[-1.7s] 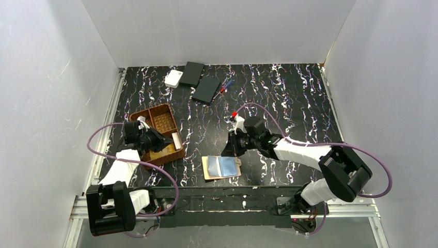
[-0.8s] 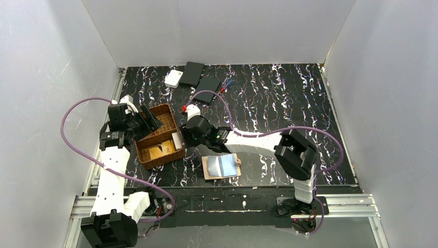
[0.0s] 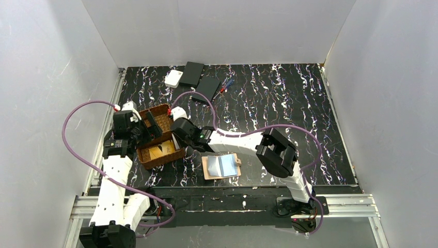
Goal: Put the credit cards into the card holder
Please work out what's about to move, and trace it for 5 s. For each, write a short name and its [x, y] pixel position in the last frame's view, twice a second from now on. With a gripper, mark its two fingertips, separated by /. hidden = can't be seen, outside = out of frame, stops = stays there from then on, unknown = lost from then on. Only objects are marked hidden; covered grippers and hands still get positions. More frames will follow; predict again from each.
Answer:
brown wicker basket: [157, 136] [163, 136] [168, 136] [172, 136] [172, 136] [172, 136] [172, 136] [168, 137] stops
orange credit card: [176, 141] [180, 141] [185, 141] [189, 140] hidden hidden hidden hidden hidden [183, 143] [183, 143]
robot's left gripper: [143, 138]/[161, 130] [144, 137]/[162, 130] [145, 137]/[162, 130] [146, 137]/[164, 130] [145, 138]/[163, 130] [143, 138]/[162, 129] [143, 138]/[162, 129] [143, 138]/[162, 129] [146, 138]/[164, 130] [166, 143]/[175, 132] [172, 138]/[178, 127]
robot's right gripper: [179, 139]/[183, 136] [182, 136]/[183, 136] [193, 134]/[193, 134] [196, 137]/[202, 133] [181, 141]/[192, 133] [182, 145]/[192, 138] [181, 144]/[190, 138] [182, 141]/[185, 139] [182, 139]/[184, 138] stops

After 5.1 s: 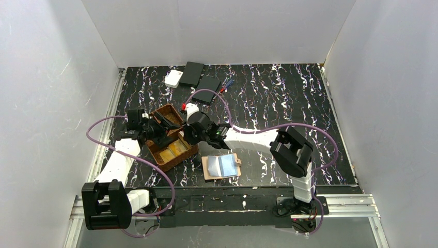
orange credit card: [183, 143] [183, 142] [183, 142] hidden hidden [184, 140] [184, 140] [184, 140] hidden [186, 131] [201, 133]
robot's left gripper: [173, 138]/[179, 127] [177, 138]/[182, 130] [178, 140]/[185, 130] [180, 138]/[184, 133] [181, 138]/[183, 136] [182, 138]/[184, 136] [182, 138]/[184, 135] [183, 137]/[184, 136] [183, 137]/[184, 136] [176, 126]/[177, 126] [194, 130]/[195, 130]
robot's right gripper: [185, 137]/[187, 136] [185, 137]/[187, 136] [185, 137]/[187, 136] [184, 140]/[186, 138] [185, 141]/[187, 139] [188, 138]/[194, 134] [186, 143]/[192, 138] [181, 149]/[185, 143] [183, 145]/[189, 137] [199, 127]/[211, 118] [211, 142]/[215, 140]

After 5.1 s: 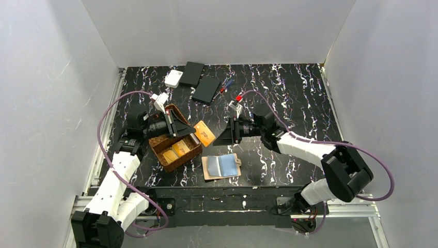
orange credit card: [204, 134] [210, 141] [215, 147] [218, 145] [219, 137] [216, 151] [215, 161] [215, 163] [216, 165] [217, 167] [218, 171]
robot's left gripper: [196, 129]/[196, 129] [201, 136]/[201, 136] [208, 142]/[208, 142] [210, 139]/[213, 139] [217, 139]/[218, 138] [215, 152]/[216, 152] [215, 163]/[216, 163] [213, 167]/[214, 167] [216, 167]/[217, 166] [216, 168]/[217, 168] [217, 172]/[217, 172]
robot's right gripper: [213, 143]/[215, 141] [217, 136]/[217, 136] [218, 140]/[218, 139] [220, 141]/[220, 141] [222, 132]/[222, 132] [231, 139]/[236, 139] [231, 161]/[231, 161] [232, 165]/[232, 165] stops

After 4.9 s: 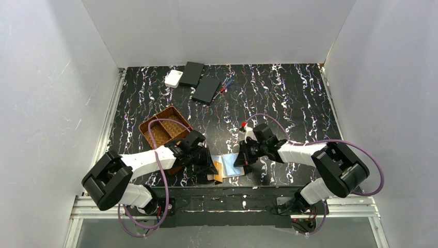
orange credit card: [218, 171] [220, 169] [221, 168] [221, 167] [223, 166] [225, 165] [225, 165] [226, 165] [227, 164] stops
robot's left gripper: [216, 172]/[217, 172] [220, 171]/[221, 170] [220, 169]/[221, 169] [221, 169]/[222, 169] [223, 169]/[224, 168] [224, 167]/[225, 167] [226, 167]/[227, 167] [229, 165]/[230, 165] [225, 166]/[226, 166] [229, 166]/[230, 166] [229, 164]/[230, 164]

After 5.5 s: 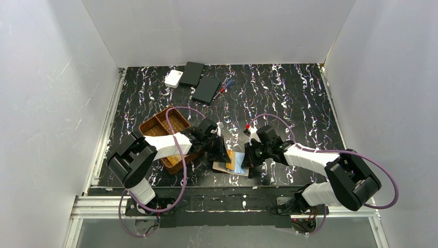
orange credit card: [230, 160] [231, 161] [232, 162] [229, 163] [229, 163] [233, 163] [236, 163] stops
robot's left gripper: [229, 161]/[230, 161] [230, 163]/[231, 162] [231, 163]/[232, 163] [227, 165]/[232, 165] [222, 165]/[230, 164] [226, 165]/[235, 165] [231, 165]/[240, 165] [235, 165]/[238, 165] [233, 166]/[235, 166] stops
robot's right gripper: [242, 166]/[242, 166] [242, 159]/[247, 158] [247, 163]/[251, 162] [247, 162]/[247, 162] stops

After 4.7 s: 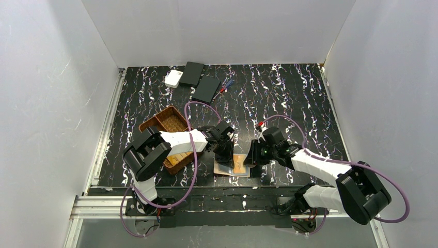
orange credit card: [240, 164] [240, 164] [239, 163] [238, 163] [237, 164] [233, 164] [229, 165] stops
robot's left gripper: [233, 166]/[234, 166] [233, 166]/[234, 166] [233, 166]/[234, 166] [232, 166]/[233, 167] [229, 162]/[233, 163] [217, 153]/[222, 153] [212, 152]/[217, 152] [207, 152]/[214, 151] [195, 145]/[205, 142] [178, 149]/[189, 140] [176, 149]/[185, 142]
robot's right gripper: [244, 162]/[247, 163] [243, 163]/[245, 163] [240, 161]/[242, 161] [238, 162]/[239, 162] [238, 160]/[240, 160] [234, 163]/[237, 162] [228, 165]/[232, 165] [224, 167]/[229, 166] [217, 164]/[225, 162] [217, 150]/[226, 146] [210, 145]/[219, 141]

